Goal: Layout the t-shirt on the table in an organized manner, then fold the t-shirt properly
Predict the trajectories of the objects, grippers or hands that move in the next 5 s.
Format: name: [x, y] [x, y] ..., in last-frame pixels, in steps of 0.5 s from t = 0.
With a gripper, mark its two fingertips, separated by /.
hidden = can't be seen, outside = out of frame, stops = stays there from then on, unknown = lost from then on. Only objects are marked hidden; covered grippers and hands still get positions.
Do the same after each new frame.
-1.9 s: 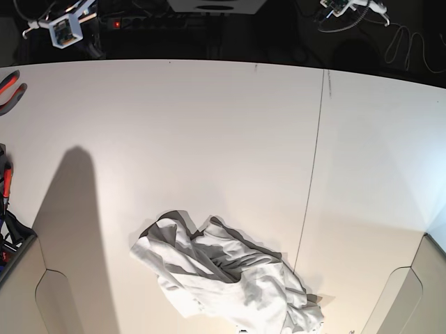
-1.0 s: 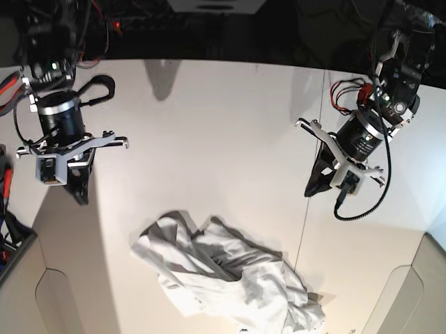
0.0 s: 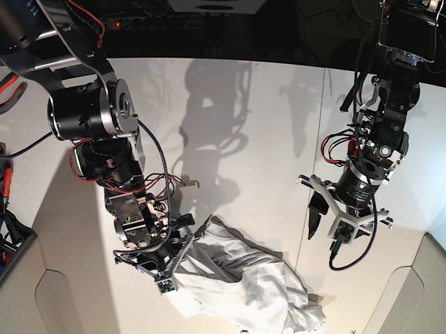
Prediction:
white t-shirt: [233, 277] [233, 277] [230, 278] [219, 267] [202, 247] [186, 228] [180, 222] [178, 220] [178, 220] [213, 243] [269, 258]
robot's left gripper: [333, 243]/[310, 233] [331, 238]/[309, 228] [331, 238]/[309, 228] [315, 230]/[293, 219] [263, 206]/[242, 192] [209, 198]/[196, 174] [164, 200]/[163, 176] [142, 188]/[144, 165] [127, 184]/[127, 183] outside [436, 293]/[417, 296]
robot's right gripper: [175, 267]/[163, 270] [135, 228]/[135, 228] [175, 249]/[163, 253] [137, 210]/[136, 210] [108, 166]/[107, 167] [116, 153]/[95, 162] [114, 129]/[93, 139] [113, 100]/[92, 110] [115, 102]/[94, 112] [119, 115]/[98, 125] [120, 121]/[99, 132]

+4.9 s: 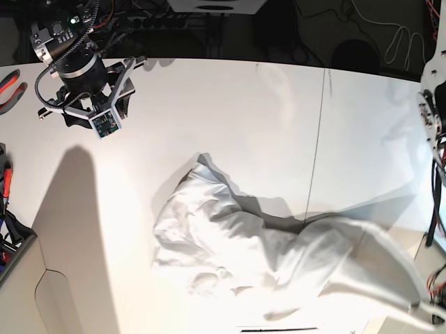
white t-shirt: [270, 260] [265, 251] [269, 251] [275, 255] [285, 270] [280, 262] stops
robot's left gripper: [433, 323]/[432, 323] [375, 262]/[356, 262] [313, 249]/[293, 247] [311, 245]/[291, 243] [309, 220]/[289, 218] stops
robot's right gripper: [120, 120]/[99, 130] [124, 172]/[101, 179] [159, 235]/[137, 238] [182, 287]/[181, 287] outside outside [140, 278]/[121, 269] [172, 269]/[157, 261] [171, 252]/[157, 244] [177, 258]/[163, 250] [191, 262]/[178, 255]

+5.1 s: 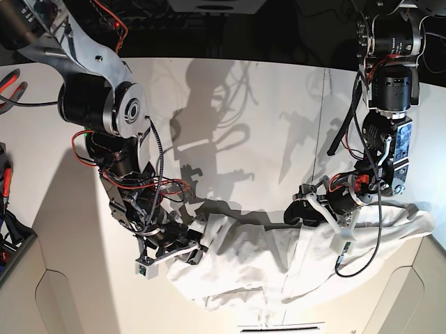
white t-shirt: [280, 261] [280, 261] [282, 260] [263, 244] [245, 226] [245, 225] [246, 224] [243, 219] [235, 203] [228, 197] [223, 195]
robot's left gripper: [310, 219]/[290, 217] [310, 219]/[290, 217] [311, 221]/[292, 218] [319, 224]/[299, 221] [283, 251]/[261, 242] [279, 246]/[261, 231] [297, 244]/[296, 243] [322, 242]/[321, 241] [361, 225]/[359, 224] [396, 205]/[393, 204] [376, 205]/[367, 202]
robot's right gripper: [194, 262]/[181, 256] [193, 266]/[176, 258] [195, 258]/[194, 257] [155, 200]/[154, 201] [130, 178]/[129, 178] [132, 173]/[130, 173] [130, 172]/[128, 172] [100, 175]/[99, 176] [78, 174]/[77, 174] [64, 175]/[63, 176] [71, 177]/[56, 179]

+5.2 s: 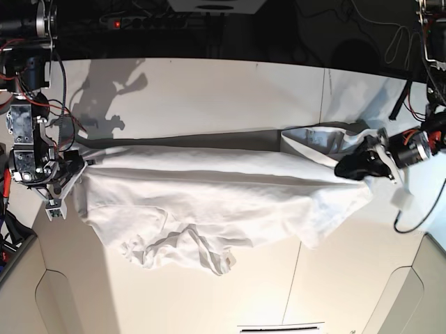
white t-shirt: [223, 195] [223, 195] [223, 195] [223, 195] [223, 195] [223, 194] [224, 192] [224, 191] [224, 191] [228, 194] [238, 202]
robot's left gripper: [351, 172]/[341, 169] [352, 170]/[342, 168] [352, 171]/[342, 169] [369, 202]/[357, 200] [344, 252]/[326, 245] [336, 220]/[336, 220] [366, 163]/[365, 163] [398, 184]/[384, 185] [349, 185]/[333, 176] [342, 185]/[340, 184] [371, 245]/[369, 245]
robot's right gripper: [70, 180]/[55, 182] [72, 223]/[52, 225] [93, 211]/[77, 208] [86, 212]/[86, 212] [99, 214]/[98, 214] [96, 211]/[96, 211] [90, 198]/[90, 198] [90, 198]/[90, 198] [91, 199]/[90, 199] [91, 199]/[90, 199] [83, 235]/[82, 235]

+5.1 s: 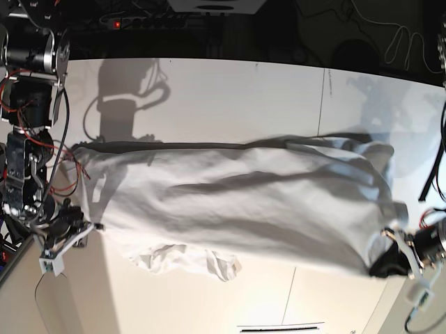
white t-shirt: [240, 203] [295, 239] [339, 268] [339, 268] [342, 266] [344, 260] [343, 255] [335, 251] [308, 241] [271, 214] [265, 215]
robot's left gripper: [377, 268]/[376, 267] outside outside outside [430, 282]/[429, 282] outside [363, 253]/[363, 253] [341, 203]/[341, 203] [203, 169]/[203, 169] [202, 224]/[189, 214] [356, 253]/[341, 250]
robot's right gripper: [80, 246]/[80, 246] outside [119, 323]/[119, 323] [244, 271]/[243, 271] [282, 294]/[279, 298] [278, 277]/[275, 280] [195, 275]/[195, 275] [135, 269]/[135, 269] [157, 281]/[157, 281] [140, 272]/[140, 272] [186, 194]/[166, 190]

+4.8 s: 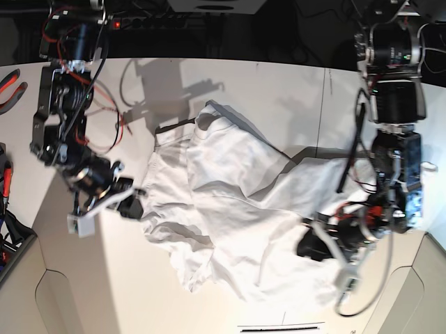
white t-shirt: [265, 215] [265, 215] [265, 215] [264, 218] [251, 221] [250, 220] [250, 219] [249, 219] [249, 222] [247, 244] [254, 242]
robot's left gripper: [310, 251]/[295, 245] [365, 239]/[351, 235] [363, 225]/[348, 221] [385, 225]/[370, 221] [407, 180]/[394, 172] [410, 139]/[393, 127] [405, 130]/[389, 115] [392, 125]/[376, 109] [383, 157]/[381, 156] [431, 252]/[430, 251] [428, 240]/[427, 239]
robot's right gripper: [135, 223]/[135, 223] [211, 201]/[190, 198] [195, 198]/[176, 193] [172, 236]/[171, 236] [122, 229]/[121, 230] [123, 229]/[122, 230] [124, 229]/[122, 230] [124, 229]/[123, 230] [124, 230]/[123, 230] [106, 281]/[105, 282] [139, 280]/[138, 281]

